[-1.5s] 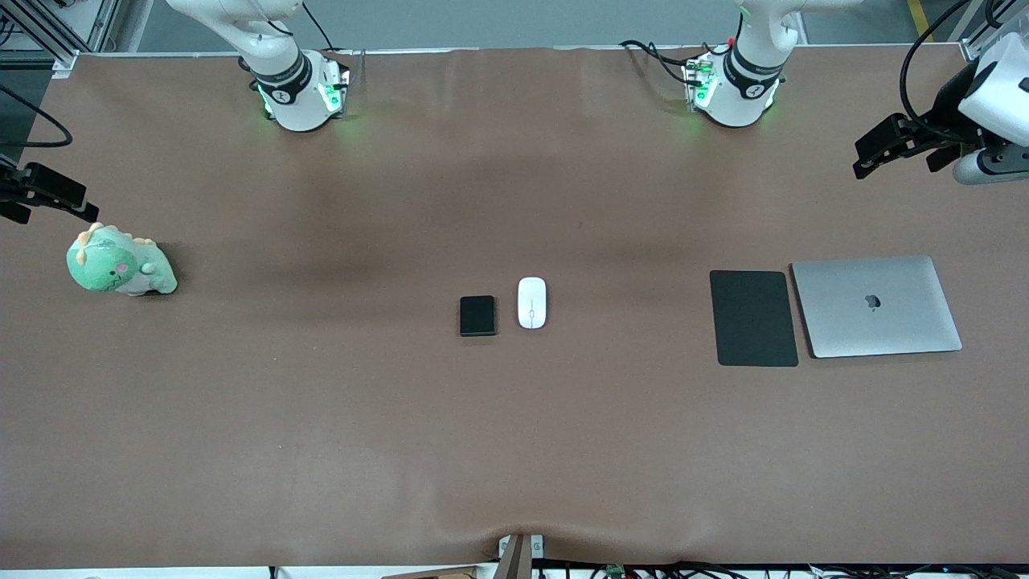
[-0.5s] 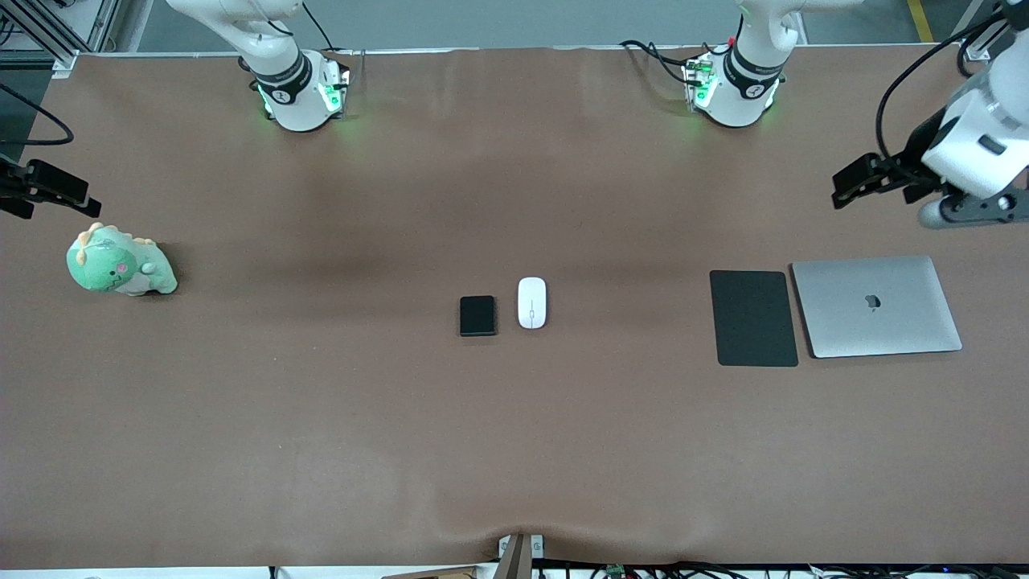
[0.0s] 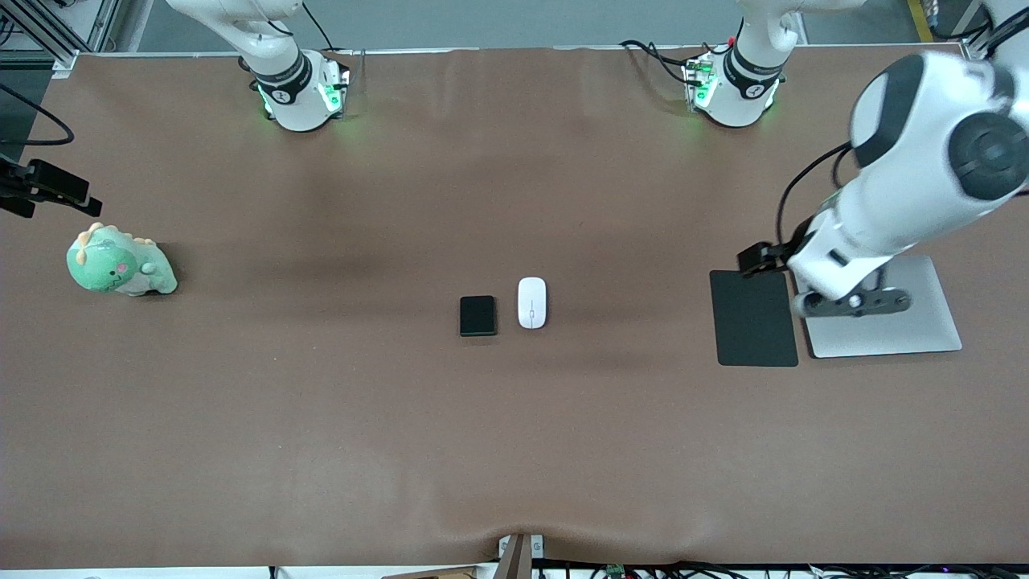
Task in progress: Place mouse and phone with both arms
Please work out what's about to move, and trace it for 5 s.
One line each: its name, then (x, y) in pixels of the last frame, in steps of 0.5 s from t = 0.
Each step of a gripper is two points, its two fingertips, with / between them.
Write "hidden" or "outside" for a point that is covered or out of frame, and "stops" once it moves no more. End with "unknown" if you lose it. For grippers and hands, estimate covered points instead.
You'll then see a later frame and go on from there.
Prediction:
white computer mouse: (532, 302) (532, 302) (532, 302) (532, 302) hidden hidden hidden hidden hidden hidden (731, 314)
robot's left gripper: (750, 271)/(808, 268) (647, 301)/(699, 300) (563, 307)/(609, 305) (524, 310)/(567, 309) (511, 310)/(552, 307) (509, 308)/(550, 307) (516, 309)/(547, 308) (518, 313)/(544, 312) (549, 334)/(577, 333) (628, 338)/(658, 340) (718, 326)/(748, 330)
robot's right gripper: (37, 212)/(99, 211) (43, 214)/(105, 212) (86, 237)/(145, 232) (121, 247)/(179, 239) (151, 261)/(210, 252) (245, 280)/(300, 275) (292, 278)/(346, 275) (312, 270)/(366, 266) (349, 276)/(400, 270) (426, 292)/(472, 283) (466, 294)/(509, 286)

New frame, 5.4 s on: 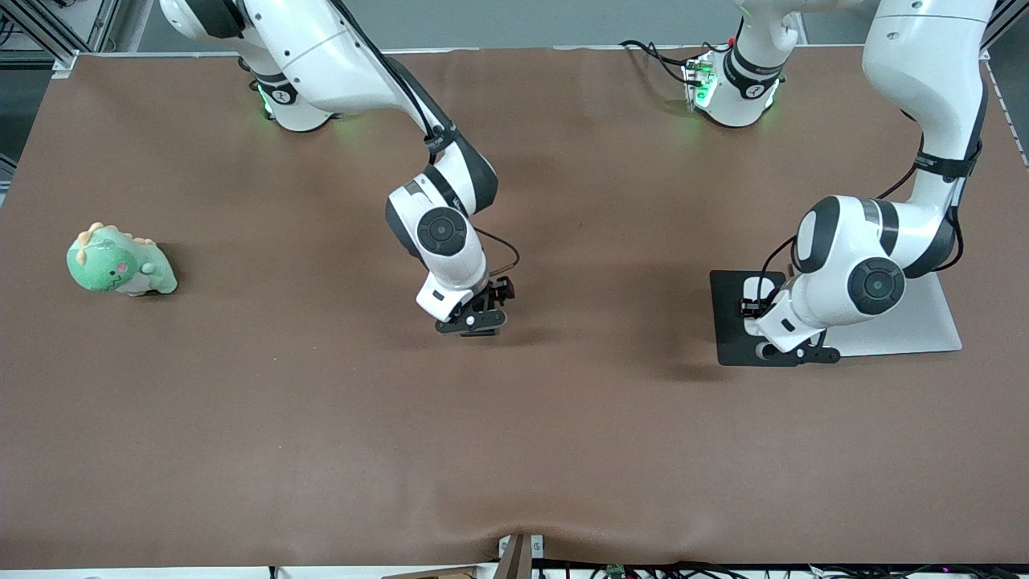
small black phone: (478, 315) (478, 315) (478, 315) (478, 315) (474, 322) (398, 348) (292, 363) (245, 344) (205, 321) (211, 305) (219, 297)
robot's left gripper: (743, 313)/(771, 315) (743, 310)/(770, 311) (740, 313)/(766, 314) (739, 319)/(765, 320) (733, 320)/(773, 322) (760, 329)/(807, 331) (829, 314)/(888, 314) (882, 262)/(952, 260) (877, 210)/(951, 210) (844, 216)/(914, 218) (840, 245)/(907, 247)
robot's right gripper: (458, 308)/(500, 302) (456, 318)/(497, 312) (455, 319)/(495, 313) (458, 322)/(496, 317) (456, 330)/(490, 326) (380, 348)/(418, 351) (275, 362)/(313, 369) (190, 344)/(226, 347) (187, 321)/(220, 324) (195, 305)/(227, 308) (203, 298)/(234, 300)

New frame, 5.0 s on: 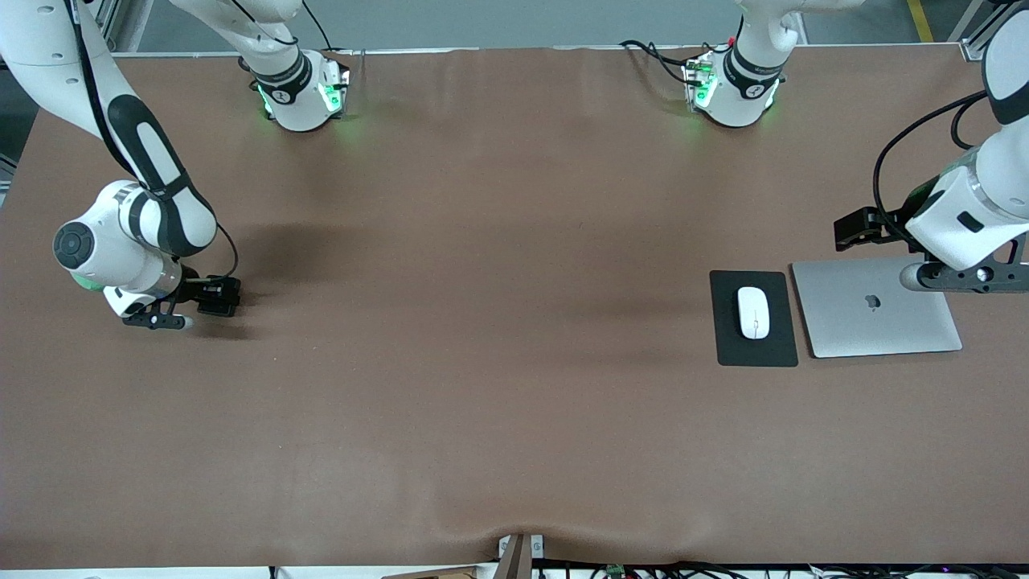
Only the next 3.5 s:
robot's left gripper: (839, 245)/(906, 246) (845, 245)/(913, 245) (848, 245)/(916, 245) (864, 237)/(934, 237) (857, 223)/(925, 222) (850, 204)/(917, 203) (857, 209)/(925, 208) (869, 194)/(939, 193)
robot's right gripper: (203, 298)/(234, 300) (199, 297)/(231, 297) (194, 298)/(231, 297) (172, 313)/(214, 310) (141, 305)/(189, 297) (98, 244)/(156, 232) (39, 184)/(107, 175) (21, 194)/(93, 188)

